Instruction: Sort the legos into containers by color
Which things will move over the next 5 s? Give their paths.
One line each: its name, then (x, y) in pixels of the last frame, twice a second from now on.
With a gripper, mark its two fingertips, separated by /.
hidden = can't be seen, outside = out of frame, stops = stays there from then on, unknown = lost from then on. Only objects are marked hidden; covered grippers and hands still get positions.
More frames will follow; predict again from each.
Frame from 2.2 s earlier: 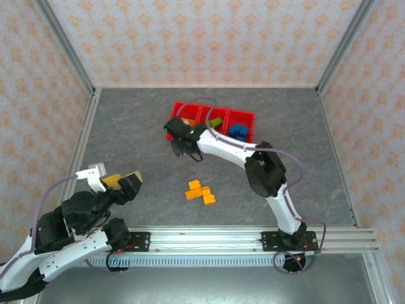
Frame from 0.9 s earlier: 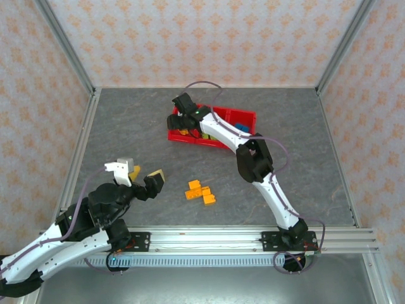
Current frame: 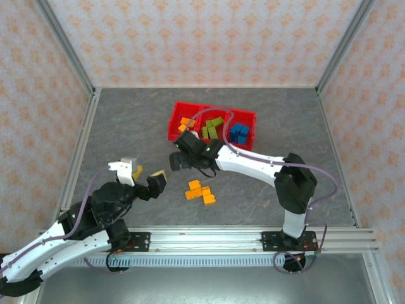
small orange lego brick: (194, 185) (194, 185) hidden hidden hidden hidden hidden hidden hidden (190, 115) (190, 115)
robot's right gripper: (176, 162)/(198, 157) (183, 180)/(203, 177) (187, 184)/(205, 181) (191, 185)/(201, 183) (182, 176)/(191, 174) (173, 125)/(182, 125) (177, 117)/(185, 116) (174, 116)/(195, 115) (181, 126)/(204, 125) (196, 174)/(217, 172) (199, 200)/(219, 197)

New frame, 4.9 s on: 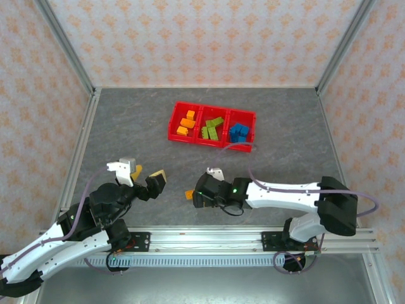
robot's right gripper: (198, 198)/(219, 195) (202, 203)/(215, 200) (192, 188)/(200, 186) (185, 125)/(194, 124) (183, 115)/(191, 113) (179, 118)/(194, 113) (193, 134)/(207, 124) (204, 183)/(208, 160) (194, 198)/(192, 178) (195, 203)/(192, 186) (193, 195)/(193, 194)

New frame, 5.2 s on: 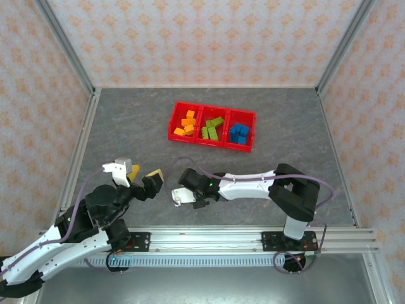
long orange lego brick: hidden (188, 159) (177, 123) (183, 121) (182, 120) (182, 120) (182, 120) (182, 120) (182, 120) (182, 120) hidden
robot's right gripper: (193, 196)/(193, 193) (187, 156)/(188, 152) (174, 118)/(177, 117) (175, 111)/(187, 110) (182, 112)/(203, 113) (196, 152)/(217, 154) (201, 189)/(221, 190) (200, 190)/(213, 189) (200, 185)/(205, 184) (185, 141)/(190, 140) (182, 118)/(188, 117)

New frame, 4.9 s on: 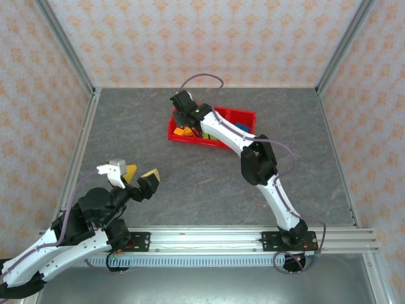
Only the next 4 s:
robot's left gripper: (136, 166)/(157, 170) (137, 166)/(158, 170) (137, 166)/(158, 169) (142, 165)/(165, 168) (121, 150)/(145, 142) (102, 147)/(126, 136) (103, 154)/(125, 143) (107, 145)/(129, 137) (108, 144)/(131, 136)
robot's right gripper: (180, 118)/(186, 118) (180, 120)/(193, 118) (170, 108)/(192, 104) (232, 106)/(260, 103) (274, 137)/(299, 143) (282, 143)/(303, 152) (282, 139)/(303, 148) stops

